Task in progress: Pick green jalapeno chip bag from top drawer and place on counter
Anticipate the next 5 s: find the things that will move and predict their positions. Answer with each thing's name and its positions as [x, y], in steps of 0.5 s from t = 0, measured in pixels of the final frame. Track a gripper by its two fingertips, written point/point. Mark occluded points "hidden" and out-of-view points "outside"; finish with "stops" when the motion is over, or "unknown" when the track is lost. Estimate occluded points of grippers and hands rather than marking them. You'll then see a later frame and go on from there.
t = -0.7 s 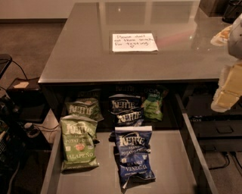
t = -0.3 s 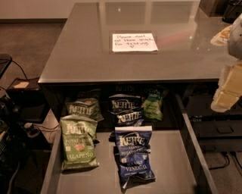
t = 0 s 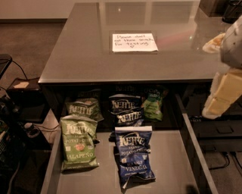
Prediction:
robot gripper: [207, 116]/[204, 49] [174, 127]/[174, 59] [149, 132]/[152, 67] [129, 135]/[135, 72] [117, 137]/[125, 79] [110, 139]/[118, 86] [101, 142]/[109, 93] [95, 137]/[99, 105] [90, 136]/[93, 110] [88, 137]/[91, 112] [87, 139]/[89, 115]

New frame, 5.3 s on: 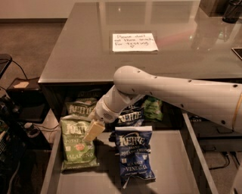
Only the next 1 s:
robot gripper: [87, 140]/[89, 117] [84, 141]/[87, 122] [81, 136]/[82, 128]

